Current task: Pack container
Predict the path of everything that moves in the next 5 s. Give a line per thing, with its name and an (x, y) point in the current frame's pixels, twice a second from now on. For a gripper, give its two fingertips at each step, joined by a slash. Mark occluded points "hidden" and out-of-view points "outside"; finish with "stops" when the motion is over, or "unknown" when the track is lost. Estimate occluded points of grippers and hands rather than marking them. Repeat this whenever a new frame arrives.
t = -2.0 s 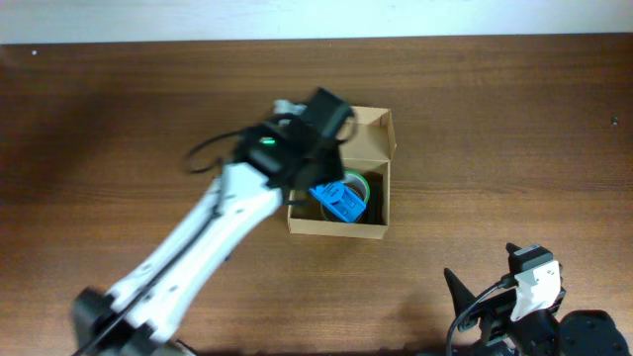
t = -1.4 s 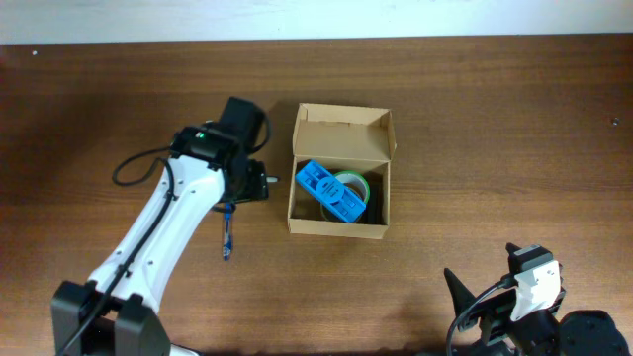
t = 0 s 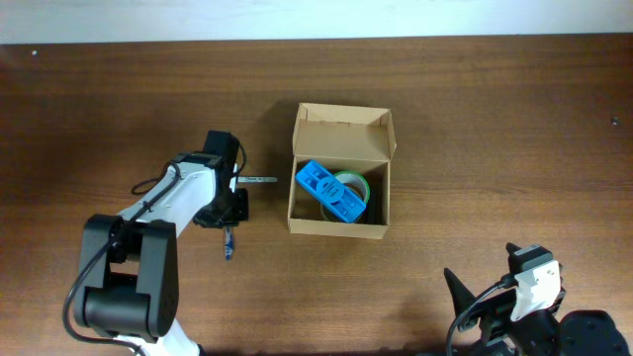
blue pen: (228, 229) (232, 215) (234, 207) hidden hidden hidden (329, 202) (334, 206) (338, 208) (344, 209) (346, 211)
robot's left gripper: (227, 224)/(233, 224) (229, 222)/(230, 221) (251, 189)/(252, 188) (312, 168)/(313, 167) (324, 193)/(325, 192) (317, 201)/(318, 200) (320, 205)/(320, 204) (326, 204)/(327, 203) stops

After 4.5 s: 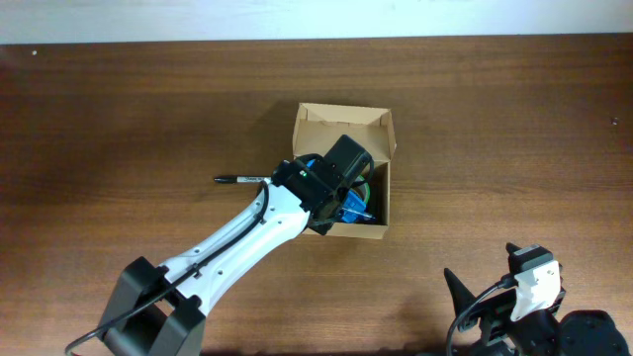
black-capped marker: (245, 179) (245, 179) (245, 179) (245, 179) (245, 179) (245, 179) (245, 179) (245, 179) (245, 181) (246, 189) (266, 180)
robot's left gripper: (326, 208)/(330, 202) (329, 206)/(330, 206) (329, 212)/(329, 212) (324, 217)/(324, 217) (316, 215)/(330, 191) (237, 189)/(257, 155) (230, 203)/(239, 175) (240, 196)/(246, 176) (247, 192)/(251, 175) (250, 189)/(250, 189) (257, 175)/(257, 175)

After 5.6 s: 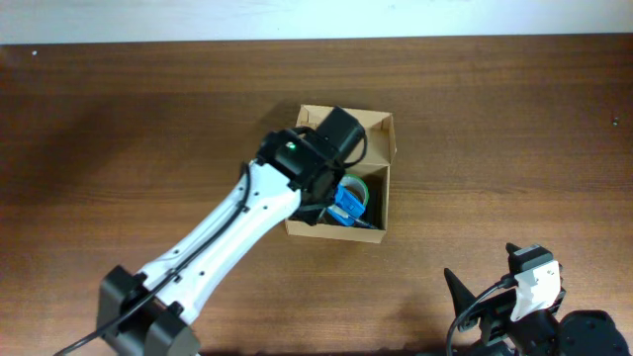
black-capped marker: (318, 201) (328, 213) (329, 212) hidden hidden hidden hidden hidden hidden hidden hidden
robot's left gripper: (317, 201)/(318, 200) (327, 213)/(327, 212) (327, 211)/(327, 211) (323, 216)/(329, 204) (324, 216)/(330, 204) (295, 228)/(306, 206) (315, 215)/(325, 195) (315, 207)/(321, 195) (325, 198)/(326, 197) (315, 201)/(316, 200) (309, 191)/(309, 190)

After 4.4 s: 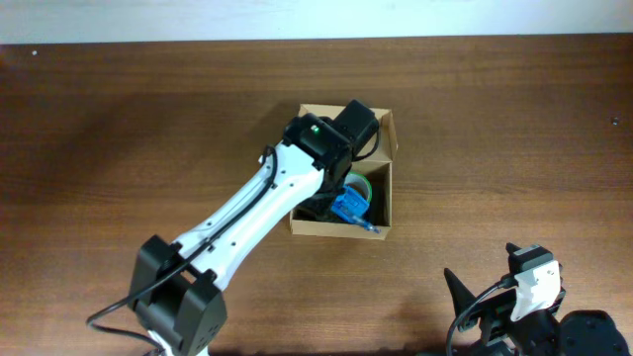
robot's left gripper: (319, 198)/(320, 197) (310, 194)/(310, 193) (303, 185)/(303, 184) (307, 185)/(307, 184) (308, 193)/(308, 192) (308, 202)/(311, 196) (317, 199)/(320, 195) (316, 210)/(341, 181) (286, 193)/(325, 152) (282, 195)/(323, 157) (243, 141)/(276, 98)
robot's right gripper: (447, 269)/(504, 246) (447, 270)/(504, 246) (447, 269)/(504, 246) (447, 270)/(505, 246) (447, 270)/(504, 246) (447, 269)/(505, 246) (447, 270)/(505, 246) (447, 269)/(504, 246) (447, 270)/(504, 246) (449, 252)/(510, 228) (406, 168)/(469, 152)

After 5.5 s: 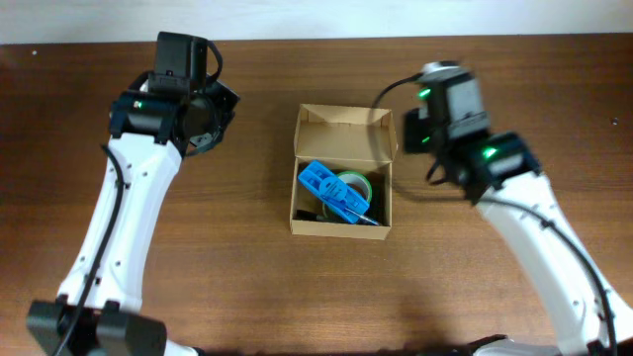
cardboard box with hinged lid: (343, 172) (343, 172) (343, 172) (342, 168) (339, 155) (339, 162) (337, 180) (337, 190) stops
robot's left gripper: (224, 113)/(224, 113) (244, 123)/(244, 123) (278, 139)/(278, 139) (306, 146)/(306, 146) (307, 127)/(307, 127) (308, 128)/(308, 128) (290, 135)/(290, 135) (268, 145)/(268, 145) (243, 141)/(243, 141) (235, 142)/(247, 139) (211, 133)/(262, 121)
robot's right gripper: (424, 116)/(432, 116) (448, 134)/(448, 134) (415, 148)/(415, 148) (385, 144)/(385, 144) (382, 131)/(382, 131) (386, 117)/(386, 117) (377, 131)/(377, 131) (339, 179)/(339, 179) (333, 196)/(333, 196) (329, 196)/(333, 195) (310, 189)/(356, 172)

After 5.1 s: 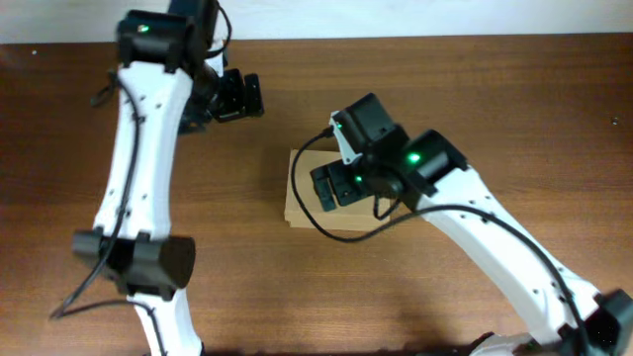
robot's left gripper: (209, 128)/(262, 116) (161, 126)/(228, 119) (117, 237)/(192, 239) (140, 301)/(204, 312) (157, 281)/(217, 293) (152, 281)/(212, 290) (132, 247)/(193, 241) (143, 256)/(200, 249) (167, 262)/(219, 261) stops
robot's right gripper: (316, 189)/(363, 172) (405, 198)/(463, 163) (466, 278)/(530, 237) (485, 343)/(545, 303) (478, 341)/(536, 303) stops

